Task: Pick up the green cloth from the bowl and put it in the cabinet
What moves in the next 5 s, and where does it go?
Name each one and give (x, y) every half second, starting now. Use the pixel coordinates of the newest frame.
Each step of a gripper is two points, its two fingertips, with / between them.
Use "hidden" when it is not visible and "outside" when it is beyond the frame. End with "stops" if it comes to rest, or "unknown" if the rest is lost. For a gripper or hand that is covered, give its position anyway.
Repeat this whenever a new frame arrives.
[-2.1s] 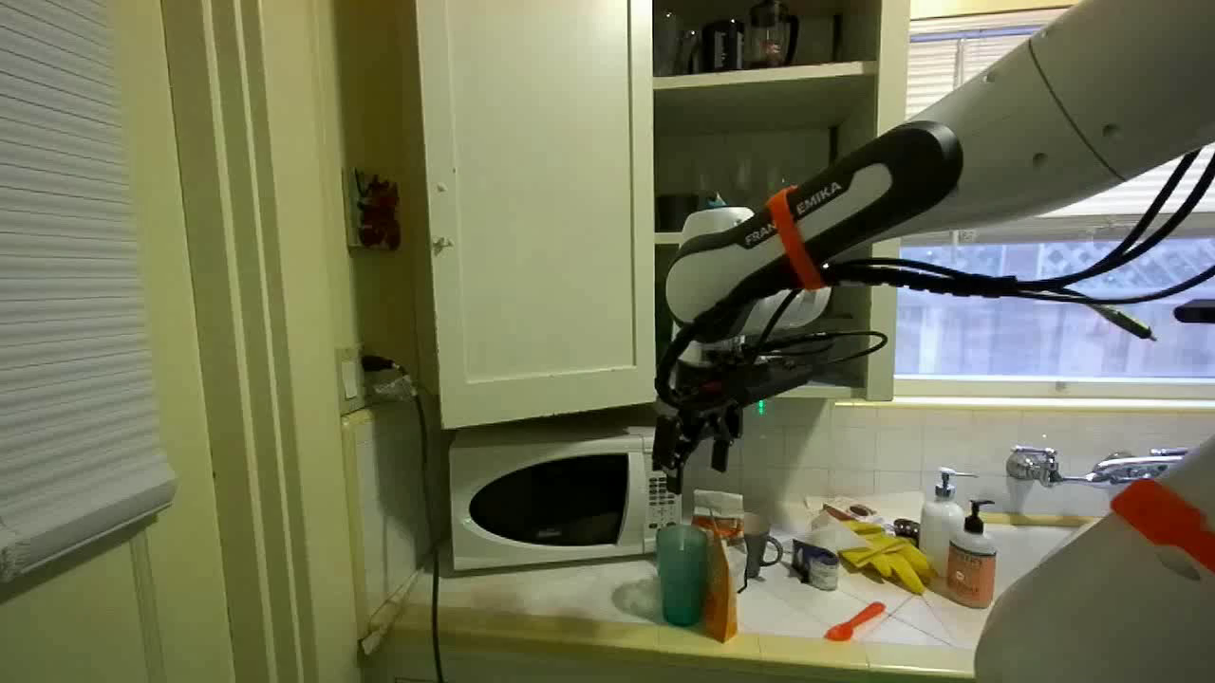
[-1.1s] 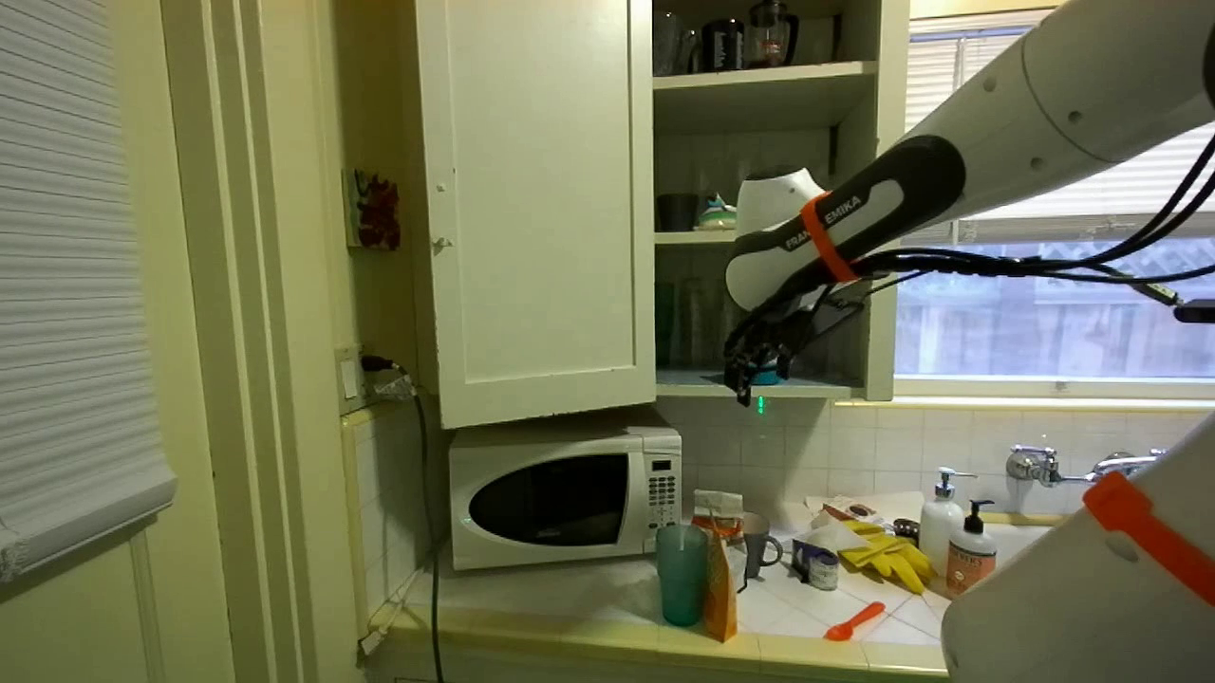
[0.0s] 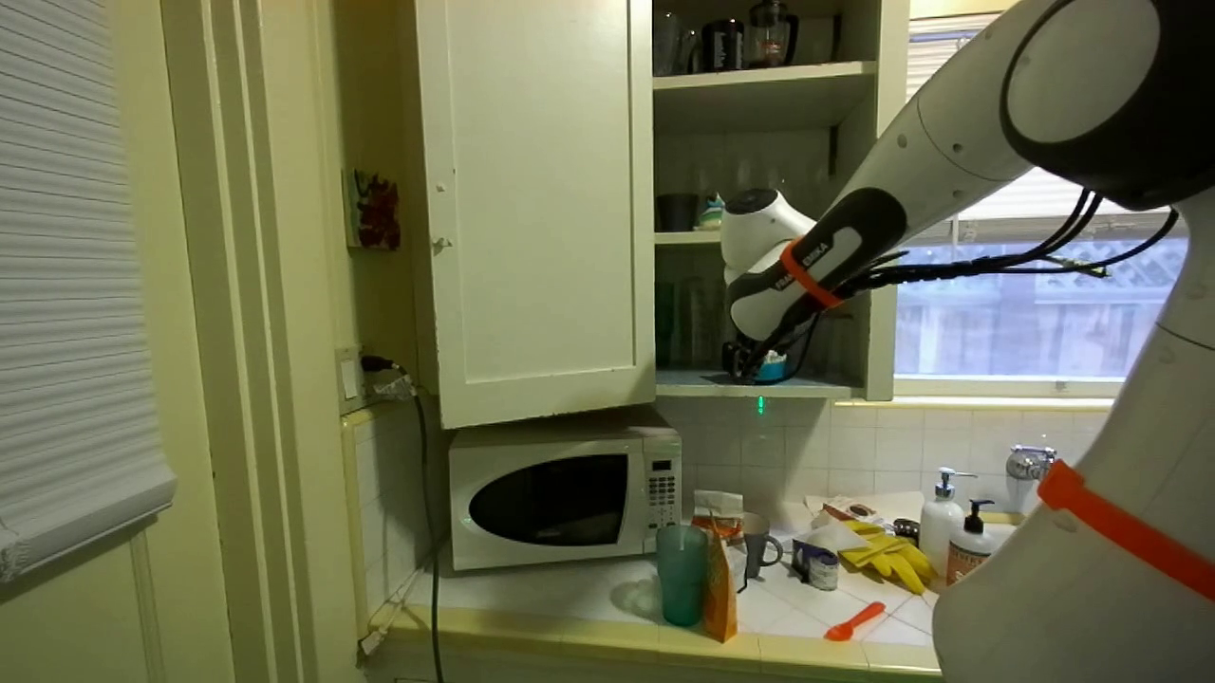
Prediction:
green cloth: hidden hidden hidden hidden hidden hidden hidden (738, 344) (733, 330) (741, 315) (748, 311)
gripper: (774, 349)/(743, 378) (776, 344)/(739, 369) (774, 340)/(734, 361) (767, 342)/(728, 361) (757, 347)/(735, 357) (745, 351)/(744, 351) (745, 341)/(745, 341) (747, 319)/(746, 319) (740, 298)/(740, 298) (751, 282)/(750, 282) (761, 288)/(761, 288)

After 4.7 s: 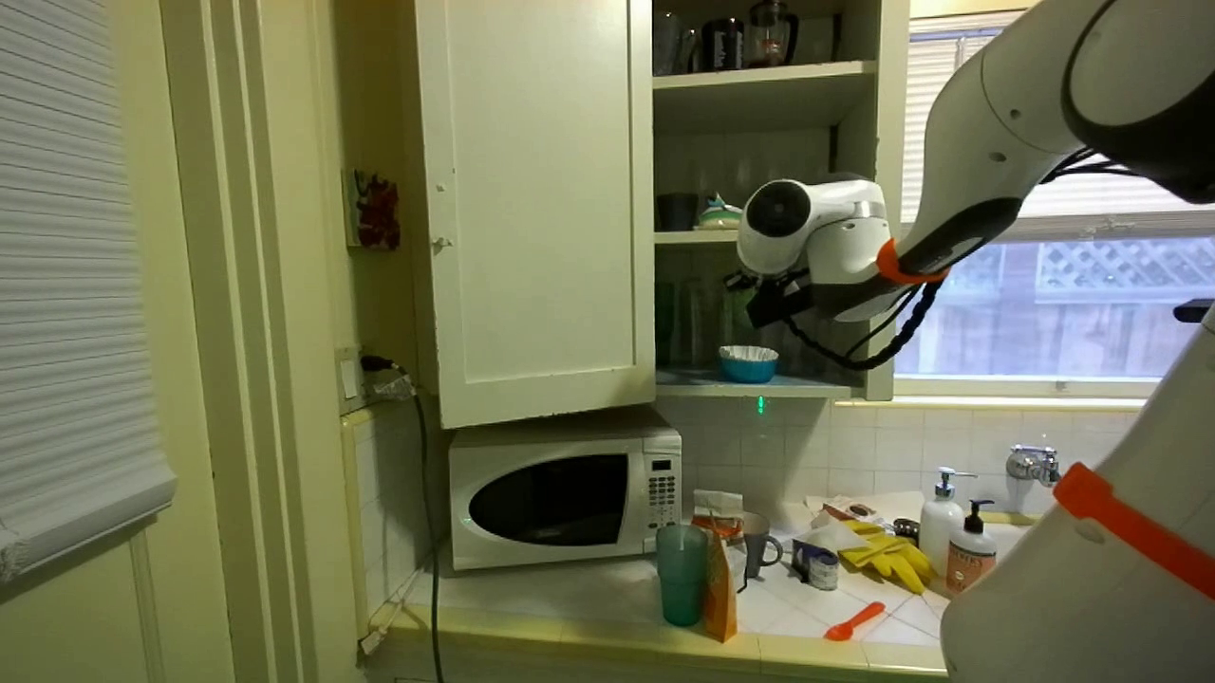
green cloth: (746, 311) (750, 311) (750, 303) (746, 293) (738, 284) (737, 270) (747, 244) (759, 218) (773, 202) (795, 207) hidden
gripper: (756, 284)/(756, 284) (759, 287)/(758, 287) (757, 285)/(757, 285) (756, 263)/(755, 263) (746, 256)/(745, 256) (756, 239)/(756, 239) (760, 222)/(760, 222) (769, 198)/(768, 198) (788, 178)/(788, 178) (816, 180)/(816, 180) (822, 183)/(820, 183)

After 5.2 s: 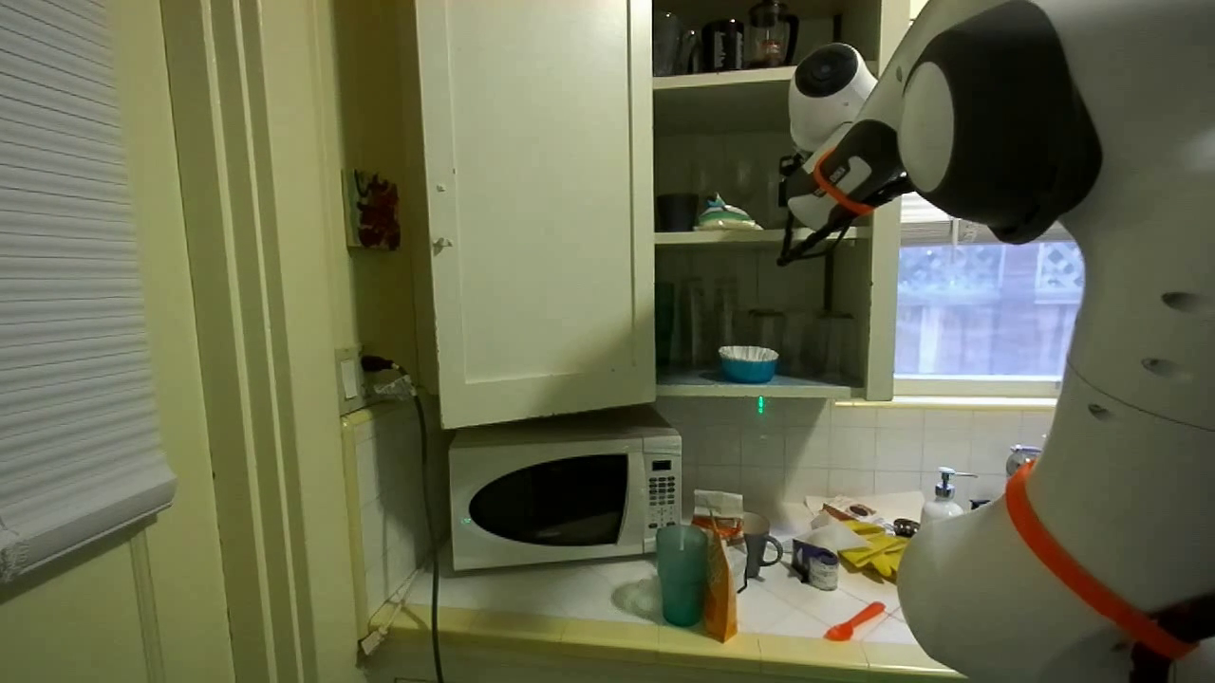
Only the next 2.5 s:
gripper: (826, 183)/(813, 184) (838, 184)/(796, 188) (826, 176)/(777, 179) (801, 197)/(753, 192) (794, 209)/(744, 203) (808, 218)/(756, 216)

